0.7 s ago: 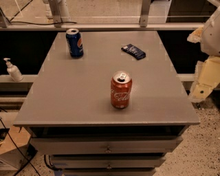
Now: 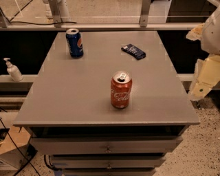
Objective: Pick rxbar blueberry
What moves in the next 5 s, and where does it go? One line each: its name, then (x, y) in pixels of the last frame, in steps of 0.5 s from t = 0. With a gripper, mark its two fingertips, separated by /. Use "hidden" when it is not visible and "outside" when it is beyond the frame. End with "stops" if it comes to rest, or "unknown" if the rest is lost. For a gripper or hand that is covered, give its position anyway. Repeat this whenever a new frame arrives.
robot gripper with yellow fingers: (192, 98)/(188, 37) (188, 87)/(185, 26) (179, 76)/(179, 21) (170, 70)/(175, 20) (165, 69)/(171, 20) (152, 64)/(162, 19) (143, 61)/(154, 21) (138, 60)/(150, 23) (135, 59)/(148, 25) (134, 59)/(148, 27) (131, 58)/(149, 29)

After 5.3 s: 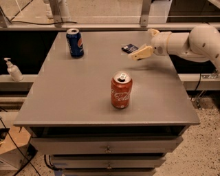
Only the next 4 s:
dark blue snack bar: (134, 52) (134, 52) (134, 52) (133, 53) (133, 55) (134, 54) (134, 54) (135, 51) (138, 41)
robot gripper with yellow fingers: (130, 57)/(149, 31) (125, 58)/(144, 35) (123, 59)/(140, 39) (122, 58)/(135, 43) (123, 54)/(129, 46) (124, 52)/(128, 47) (124, 52)/(128, 47) (125, 49)/(129, 43) (128, 40)/(131, 33)

